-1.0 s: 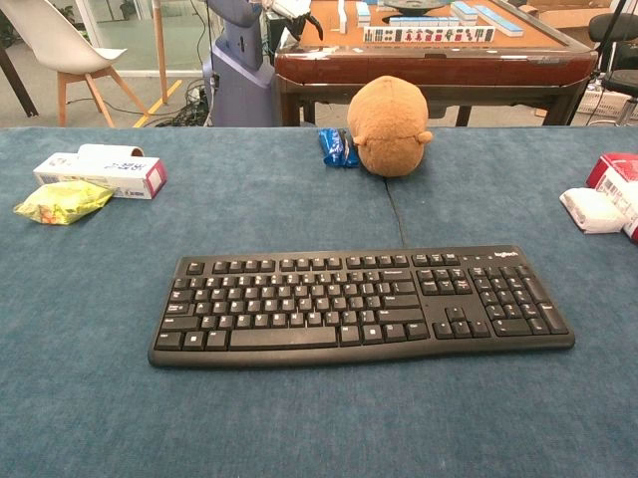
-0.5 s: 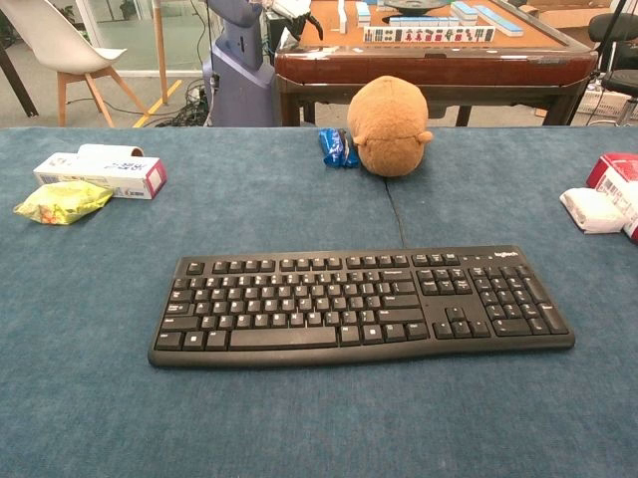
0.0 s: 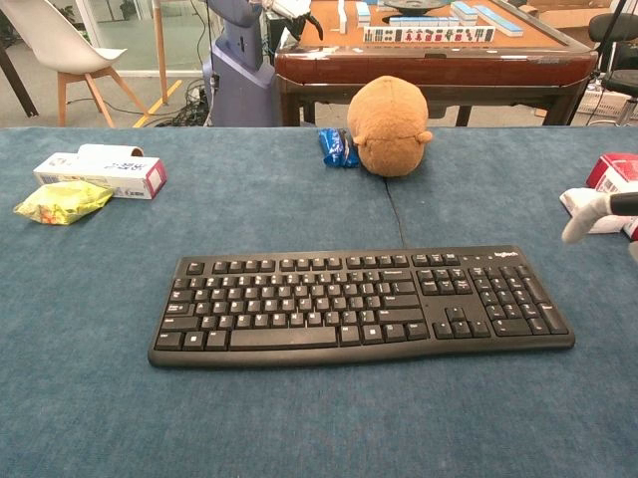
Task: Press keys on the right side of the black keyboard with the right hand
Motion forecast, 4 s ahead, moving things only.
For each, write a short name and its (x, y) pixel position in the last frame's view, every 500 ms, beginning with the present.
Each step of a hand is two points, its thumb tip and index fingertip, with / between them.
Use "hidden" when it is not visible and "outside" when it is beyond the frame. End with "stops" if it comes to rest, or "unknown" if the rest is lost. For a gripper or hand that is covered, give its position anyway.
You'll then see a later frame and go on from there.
silver five-fingered robot hand: (632, 248)/(567, 238) (528, 281)/(478, 276) (496, 292)/(451, 295) (487, 299)/(443, 305) (494, 300)/(452, 307) (497, 305)/(455, 312) (498, 300)/(455, 306) (556, 256)/(496, 241) outside

